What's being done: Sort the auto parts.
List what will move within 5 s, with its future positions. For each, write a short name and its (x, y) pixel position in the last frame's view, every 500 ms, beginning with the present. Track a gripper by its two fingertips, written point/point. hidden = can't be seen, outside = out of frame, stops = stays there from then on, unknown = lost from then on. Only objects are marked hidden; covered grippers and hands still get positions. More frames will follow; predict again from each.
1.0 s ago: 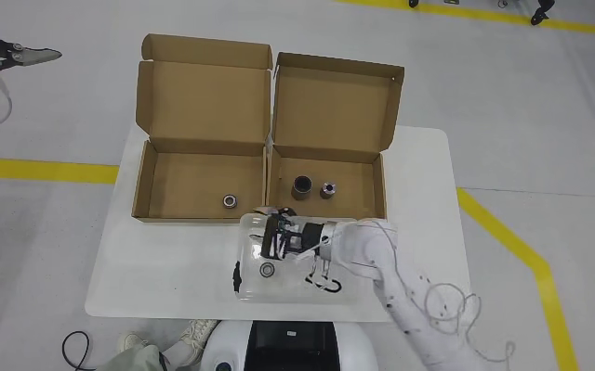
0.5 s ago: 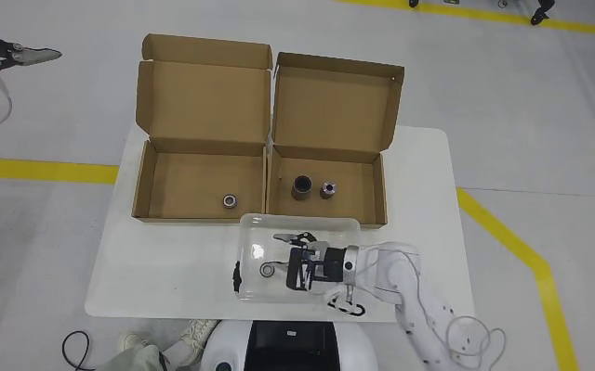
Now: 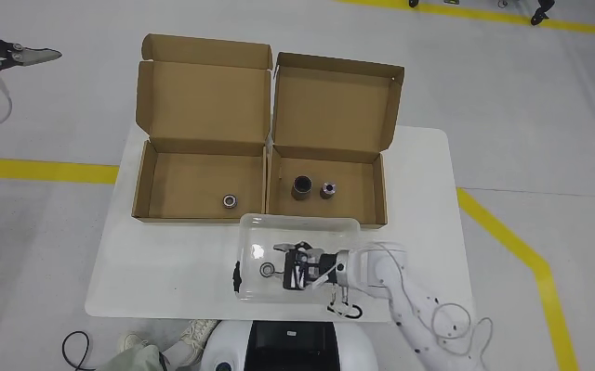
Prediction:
dark tapered roller bearing: (267, 270) (267, 270) hidden hidden hidden hidden hidden (238, 182) (231, 170) (228, 176) hidden
robot's right gripper: (272, 278)/(276, 249) (268, 280)/(270, 252) (266, 286)/(266, 255) (263, 273)/(263, 262) (263, 258)/(264, 254) (261, 244)/(263, 239) (252, 219)/(253, 213) (231, 187)/(232, 179) (228, 176)/(229, 168) (225, 185)/(226, 179) (220, 185)/(221, 180)

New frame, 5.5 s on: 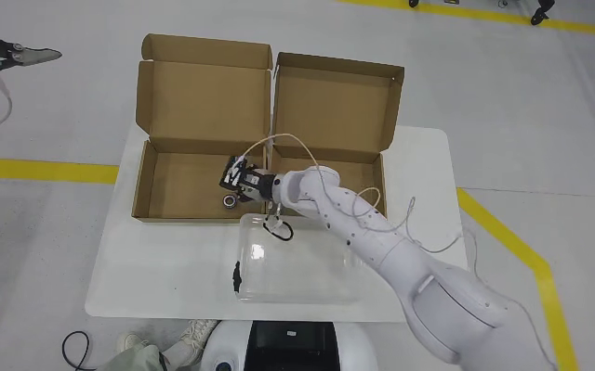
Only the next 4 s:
robot's right gripper: (225, 183)/(227, 178) (231, 184)/(233, 180) (224, 193)/(234, 169) (203, 195)/(215, 163) (210, 212)/(231, 155) (266, 229)/(299, 169) (311, 229)/(357, 179) (357, 235)/(418, 200) (379, 246)/(450, 220)

